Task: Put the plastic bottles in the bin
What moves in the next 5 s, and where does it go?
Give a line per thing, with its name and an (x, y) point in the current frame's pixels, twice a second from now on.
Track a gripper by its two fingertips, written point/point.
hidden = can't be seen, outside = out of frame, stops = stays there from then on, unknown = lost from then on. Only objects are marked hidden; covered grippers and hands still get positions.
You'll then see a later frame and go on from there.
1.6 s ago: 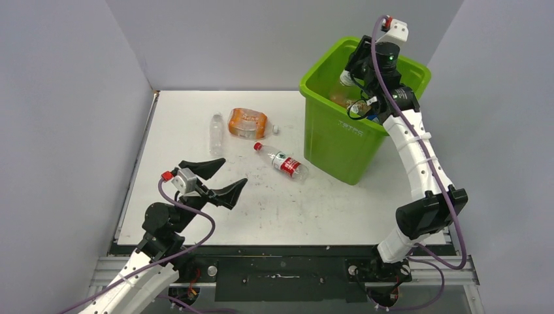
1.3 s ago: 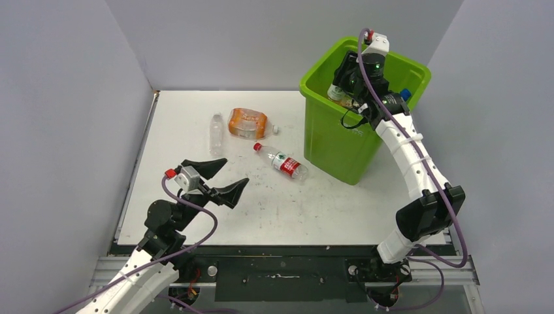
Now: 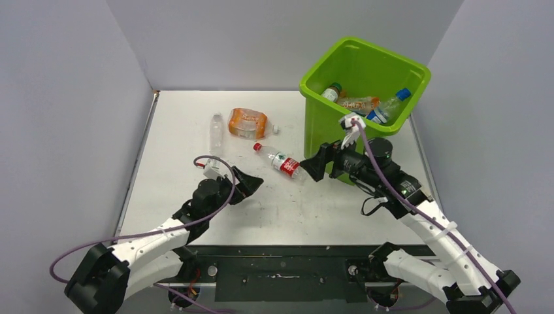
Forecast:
red-capped bottle with red label: (282, 162) (282, 162) (282, 162) (281, 159) (281, 160) (267, 170) (270, 189) (266, 192) (260, 193) (252, 185) (253, 192)
robot's left gripper: (247, 187)/(262, 179) (238, 178)/(252, 164) (205, 163)/(227, 155) (210, 172)/(232, 167) (211, 173)/(233, 169) (229, 169)/(241, 169) (252, 171)/(253, 185) (266, 186)/(267, 197) (262, 189)/(263, 192) (253, 183)/(255, 187) (254, 190)/(256, 194)
robot's right gripper: (301, 163)/(321, 153) (283, 183)/(307, 170) (284, 178)/(307, 166) (281, 182)/(301, 169) (281, 183)/(294, 176) (270, 206)/(283, 192) (266, 228)/(279, 211) (263, 225)/(278, 209) (256, 235)/(278, 209) (264, 212)/(288, 183) (243, 171)/(271, 156)

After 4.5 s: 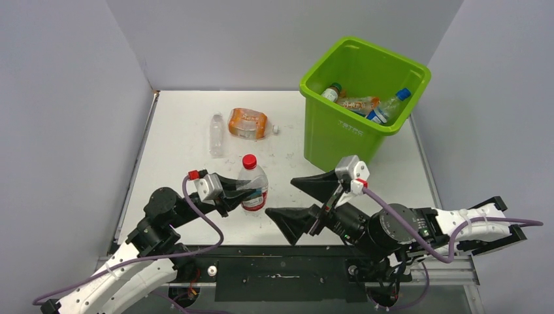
red-capped bottle with red label: (252, 185) (254, 193) (253, 195) (257, 188) (279, 142) (338, 78) (352, 80) (357, 99) stops
robot's left gripper: (253, 183)/(255, 187) (254, 190)/(256, 194) (254, 192)/(255, 196) (254, 194)/(255, 198) (237, 175)/(253, 203) (224, 166)/(245, 190) (217, 162)/(241, 181) (217, 162)/(242, 179) (201, 152)/(229, 152) (198, 150)/(224, 146) (203, 143)/(227, 143)
robot's right gripper: (264, 210)/(288, 181) (243, 170)/(271, 155) (241, 166)/(254, 159) (240, 169)/(251, 162) (256, 141)/(267, 136) (365, 33)/(380, 37) (363, 48)/(373, 52) (348, 64)/(372, 74) (359, 67)/(384, 70) (321, 139)/(337, 129) (325, 152)/(340, 139)

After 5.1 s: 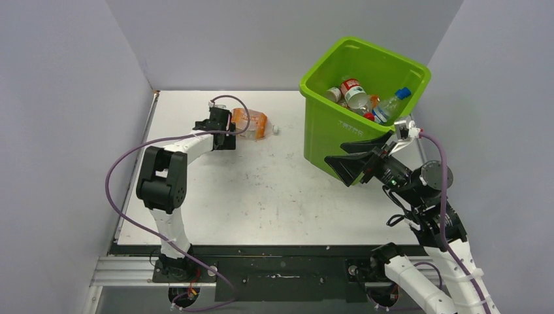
clear unlabelled bottle with white cap: (216, 135) (216, 135) (192, 110) (229, 131) (240, 154) (243, 159) (261, 152) (365, 87) (357, 62) (351, 82) (349, 96)
robot's left gripper: (203, 145)/(226, 146) (207, 145)/(217, 145) (196, 135)/(204, 133) (230, 153)/(236, 159) (241, 173)/(245, 182) (241, 176)/(244, 184) (235, 167)/(247, 193) (229, 161)/(245, 183) (226, 160)/(244, 180) (221, 158)/(241, 174) (223, 158)/(243, 173)
robot's right gripper: (326, 156)/(341, 143) (329, 161)/(344, 147) (326, 156)/(338, 143) (255, 152)/(270, 133) (228, 149)/(256, 131) (225, 135)/(244, 124) (241, 123)/(252, 117) (390, 44)/(406, 48) (371, 16)/(384, 20) (350, 57)/(359, 60) (341, 78)/(361, 82)

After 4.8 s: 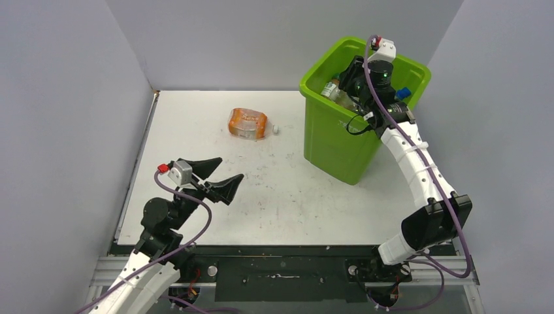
large orange-labelled bottle: (250, 124) (250, 124) (250, 124) (250, 124) (251, 124) (256, 117) (264, 104) stops
robot's left gripper: (222, 158)/(242, 173) (220, 158)/(242, 170) (217, 153)/(238, 146) (230, 143)/(244, 126) (233, 134)/(243, 118) (237, 127)/(238, 126) (230, 132)/(234, 126) (252, 127)/(271, 115) (265, 120)/(285, 111) (268, 127)/(286, 116) (271, 123)/(280, 117)
robot's right gripper: (343, 76)/(352, 78) (348, 52)/(376, 60) (329, 103)/(349, 93) (317, 147)/(331, 132) (315, 157)/(328, 138) (316, 159)/(330, 139) (314, 158)/(328, 140) (312, 157)/(328, 141) (317, 158)/(335, 141) (316, 161)/(334, 146) (318, 162)/(337, 147)

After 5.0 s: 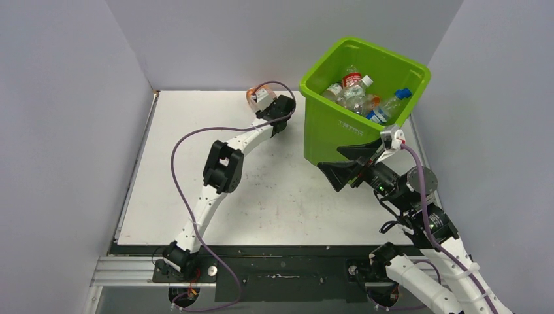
large orange-labelled bottle: (262, 101) (256, 107) (197, 53) (240, 121) (253, 139) (266, 157) (275, 172) (281, 188) (282, 194) (283, 179) (275, 167)
robot's left gripper: (271, 123)/(279, 117) (266, 128)/(271, 124) (216, 92)/(224, 88) (226, 150)/(233, 153) (239, 172)/(245, 179) (248, 180)/(253, 188) (253, 185)/(257, 194) (257, 195)/(260, 204) (256, 197)/(259, 206) (244, 170)/(257, 197) (255, 162)/(251, 181)
robot's right gripper: (318, 162)/(337, 147) (318, 162)/(337, 147) (308, 160)/(323, 146) (266, 193)/(282, 172) (267, 187)/(287, 170) (286, 177)/(306, 159) (289, 177)/(311, 158) (281, 178)/(304, 154) (276, 192)/(288, 178) (279, 176)/(289, 161) (281, 164)/(290, 149)

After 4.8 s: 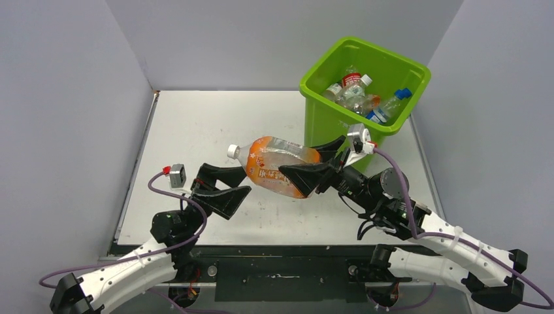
clear unlabelled bottle with white cap: (353, 92) (353, 92) (353, 92) (353, 92) (353, 92) (353, 92) (353, 92) hidden hidden (349, 90) (342, 85)
large orange-labelled bottle: (279, 167) (268, 167) (263, 163) (270, 180) (278, 202) (278, 199) (274, 195) (307, 138) hidden hidden (371, 87)
robot's left gripper: (251, 166)/(251, 185) (259, 161)/(254, 176) (255, 160)/(254, 172) (264, 163)/(269, 178) (269, 191)/(270, 204) (266, 187)/(268, 201) (265, 189)/(267, 201) (245, 168)/(257, 200) (239, 161)/(255, 190) (238, 160)/(255, 187) (244, 159)/(261, 184)
robot's right gripper: (282, 165)/(291, 150) (272, 166)/(279, 152) (265, 167)/(281, 143) (267, 172)/(285, 144) (256, 165)/(275, 135) (251, 186)/(265, 164) (257, 181)/(262, 173) (289, 124)/(299, 117) (378, 30)/(393, 33) (408, 40)/(419, 45) (384, 62)/(394, 66)

